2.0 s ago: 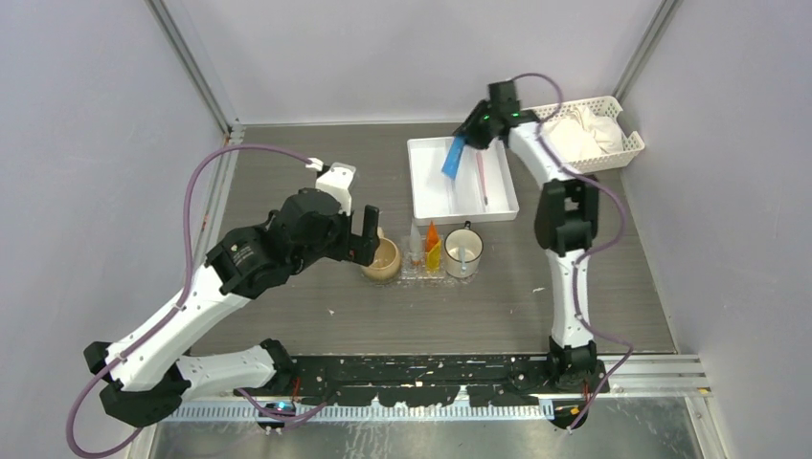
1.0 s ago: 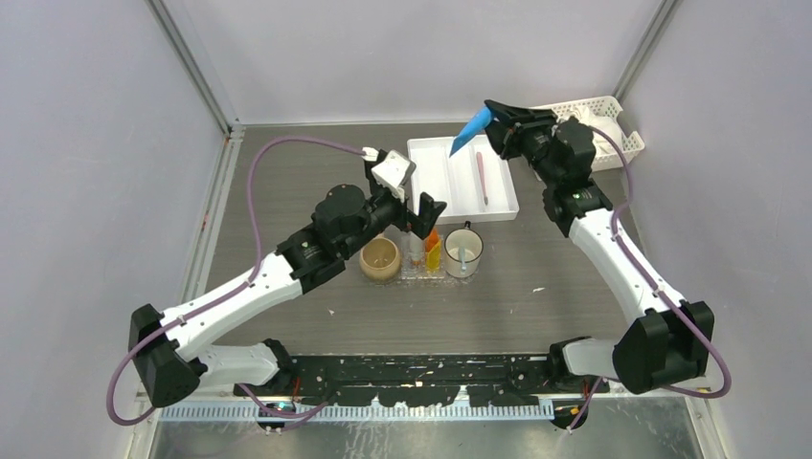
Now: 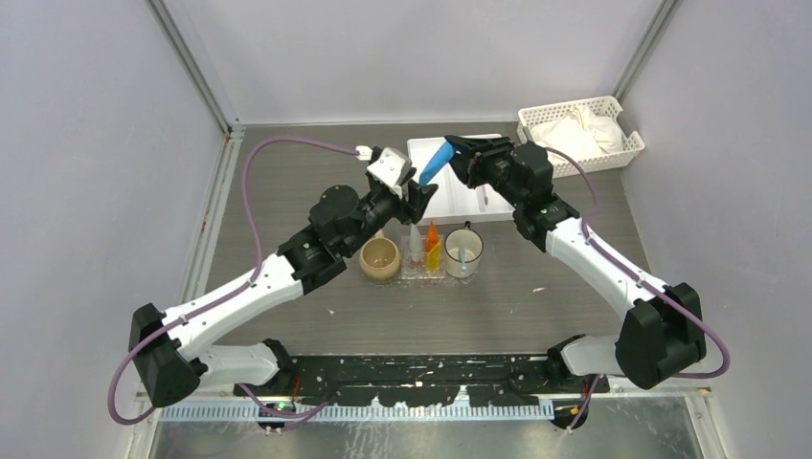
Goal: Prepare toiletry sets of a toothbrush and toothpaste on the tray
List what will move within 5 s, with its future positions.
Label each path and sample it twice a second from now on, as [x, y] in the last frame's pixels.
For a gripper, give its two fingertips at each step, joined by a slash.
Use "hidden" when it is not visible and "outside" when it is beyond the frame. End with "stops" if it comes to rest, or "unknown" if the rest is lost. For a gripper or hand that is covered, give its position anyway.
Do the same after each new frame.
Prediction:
blue toothpaste tube: [436, 162] [434, 162] [426, 167] [415, 178] [403, 188] [396, 222] [397, 255] [406, 253] [416, 251] stops
robot's left gripper: [417, 170]/[436, 184] [421, 174]/[426, 177] [421, 169]/[423, 171] [402, 159]/[405, 160] [389, 147]/[391, 148] [383, 216]/[385, 218] [400, 252]/[402, 254] [414, 244]/[416, 246] stops
robot's right gripper: [447, 139]/[445, 150] [443, 139]/[441, 151] [444, 136]/[442, 149] [434, 132]/[429, 167] [470, 150]/[502, 166] [492, 201]/[531, 207] [496, 209]/[535, 216] stops

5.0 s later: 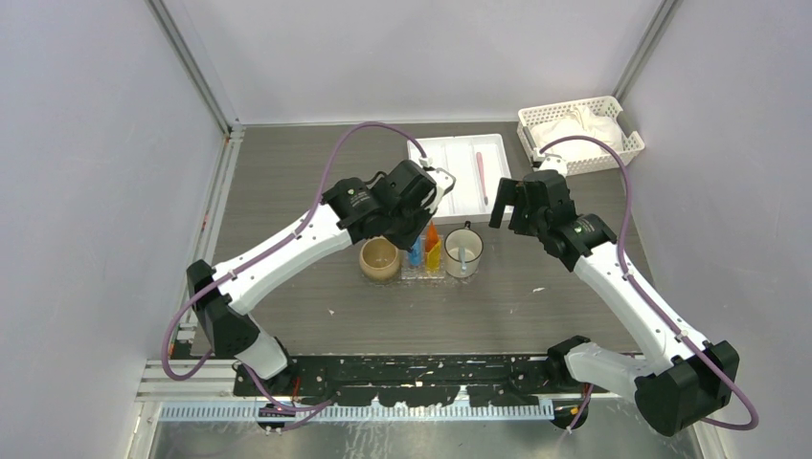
robot's left gripper: [412, 239]/[414, 240] [411, 238]/[413, 240] [409, 237]/[411, 239] [409, 240]/[411, 242] [412, 243]/[414, 244] [412, 244]/[418, 249] [407, 239]/[416, 246] [366, 223]/[380, 231] [364, 232]/[379, 240] stops
robot's right gripper: [494, 214]/[532, 219] [494, 214]/[532, 219] [493, 215]/[531, 220] [492, 216]/[530, 222] [491, 217]/[529, 223] [490, 218]/[527, 223] [487, 216]/[524, 221] [489, 166]/[513, 172] [483, 178]/[504, 184] [478, 195]/[497, 198] [467, 184]/[487, 190]

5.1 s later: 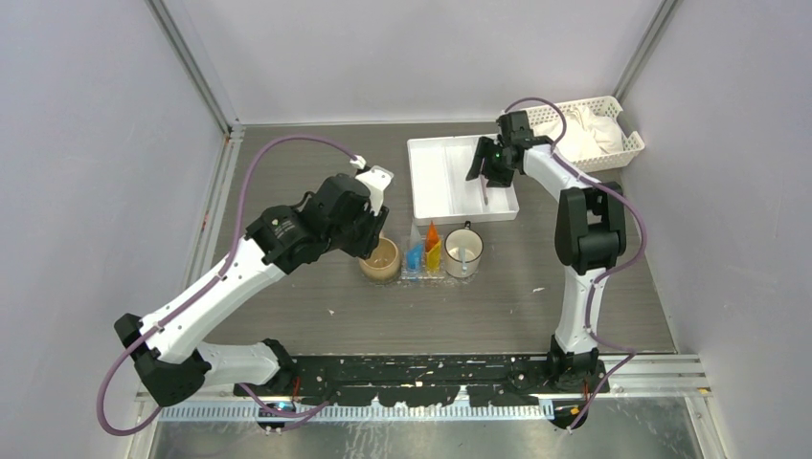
pink toothbrush: [482, 177] [482, 177] [482, 177] [482, 177] [482, 177] [482, 179] [479, 168] [451, 165] [406, 204] [414, 221] [438, 258]
robot's left gripper: [364, 234]/[377, 241] [362, 235]/[373, 242] [361, 235]/[372, 241] [363, 236]/[373, 242] [362, 238]/[371, 243] [361, 237]/[369, 242] [354, 231]/[382, 246] [366, 213]/[392, 227] [380, 228]/[401, 236] [367, 231]/[384, 243] [391, 301]/[397, 321]
robot's right gripper: [468, 179]/[486, 185] [481, 179]/[491, 182] [482, 188]/[493, 191] [480, 188]/[495, 192] [479, 190]/[494, 191] [482, 190]/[483, 190] [485, 181]/[485, 182] [447, 192]/[447, 192] [411, 219]/[411, 220] [416, 234]/[416, 234] [452, 281]/[452, 281]

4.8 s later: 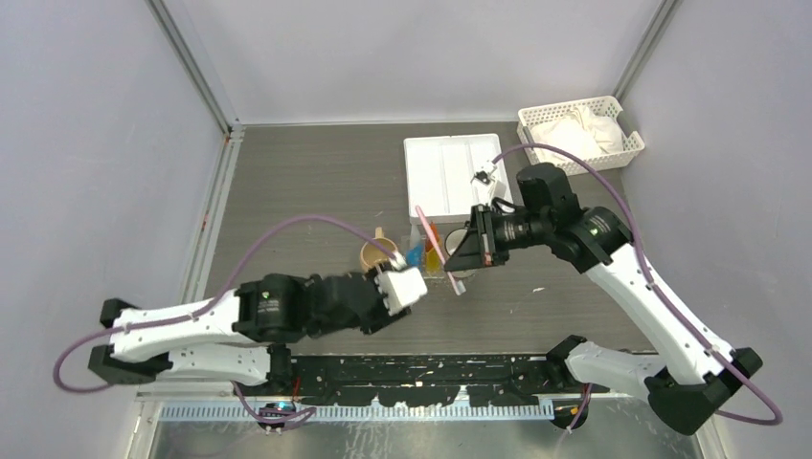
pink toothbrush: [439, 250] [436, 274] [419, 260] [404, 244] [391, 252] [393, 270] [388, 269] [383, 265] stops
robot's left gripper: [391, 287]/[400, 307] [387, 290]/[395, 307] [365, 288]/[381, 304] [341, 287]/[374, 309] [299, 272]/[338, 289] [298, 272]/[337, 291] [299, 272]/[338, 291] [297, 272]/[336, 291] [300, 272]/[339, 292] [287, 249]/[328, 267] [368, 211]/[417, 232]
robot's right gripper: [446, 266]/[446, 266] [448, 295]/[448, 296] [427, 280]/[428, 280] [414, 259]/[415, 259] [392, 262]/[393, 262] [401, 280]/[402, 280] [392, 278]/[393, 278] [382, 274]/[390, 274] [369, 240]/[394, 243] [477, 187]/[514, 193] [499, 193]/[531, 208]

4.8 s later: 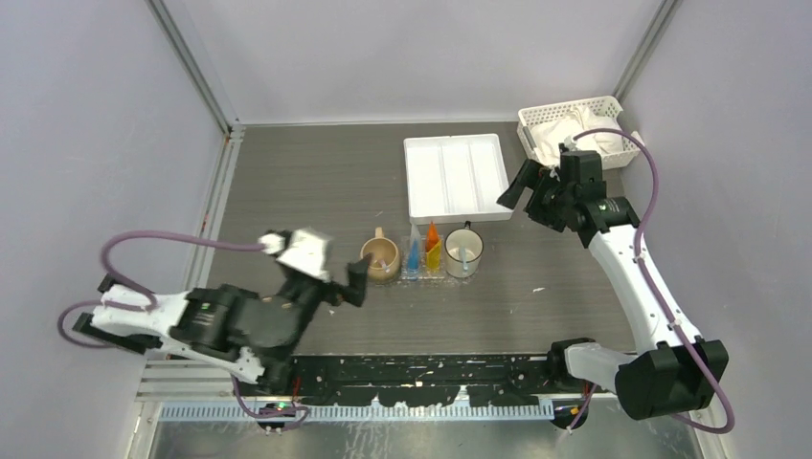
white divided tray: [458, 177] [458, 177] [458, 177] [456, 177] [433, 170] [418, 173] stops
robot's left gripper: [323, 231]/[375, 252] [296, 187]/[339, 185] [302, 209]/[340, 205] [302, 215]/[339, 210] [297, 215]/[334, 210] [298, 216]/[335, 211] [299, 217]/[335, 212] [287, 208]/[325, 203] [286, 244]/[323, 241] [289, 235]/[325, 237] [281, 230]/[316, 231]
robot's right gripper: [499, 200]/[531, 216] [508, 201]/[537, 217] [502, 167]/[530, 180] [493, 200]/[511, 203] [482, 200]/[483, 200] [464, 199]/[466, 199] [456, 198]/[485, 195] [519, 183]/[557, 191] [544, 223]/[581, 236] [544, 219]/[578, 233] [546, 211]/[580, 225]

